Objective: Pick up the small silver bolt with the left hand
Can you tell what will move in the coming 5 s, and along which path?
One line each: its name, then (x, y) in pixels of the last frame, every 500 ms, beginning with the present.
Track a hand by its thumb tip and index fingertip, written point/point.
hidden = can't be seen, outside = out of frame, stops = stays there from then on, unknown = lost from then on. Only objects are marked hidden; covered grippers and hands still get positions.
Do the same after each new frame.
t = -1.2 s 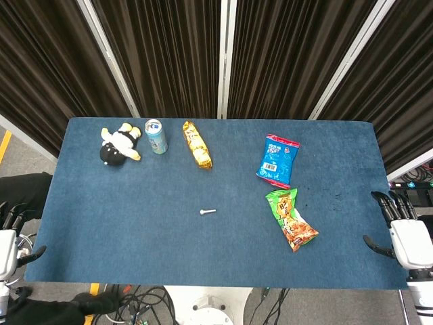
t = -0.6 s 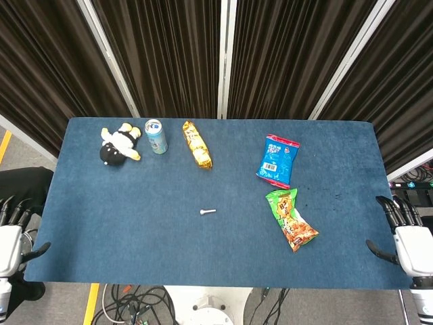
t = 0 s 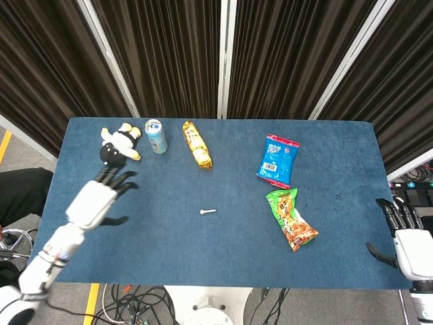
small silver bolt: (208, 212) (208, 212) (208, 212) (208, 212) (208, 216) (208, 217) (208, 217) (209, 215) (207, 212) (203, 208) (199, 207)
left robot hand: (128, 218)/(137, 188) (181, 214)/(190, 193) (195, 213)/(202, 199) (200, 216)/(208, 205) (205, 225)/(213, 215) (208, 225)/(214, 217) (210, 223)/(213, 217) (211, 219)/(215, 214) (209, 215)/(212, 209) (203, 211)/(207, 205) (198, 210)/(202, 205)

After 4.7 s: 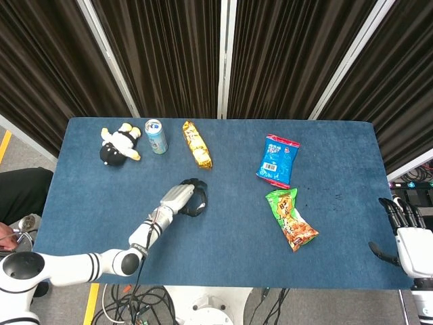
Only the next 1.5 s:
left robot hand: (201, 210)/(205, 204) (196, 211)/(200, 206) (200, 210)/(207, 193) (147, 193)/(152, 163)

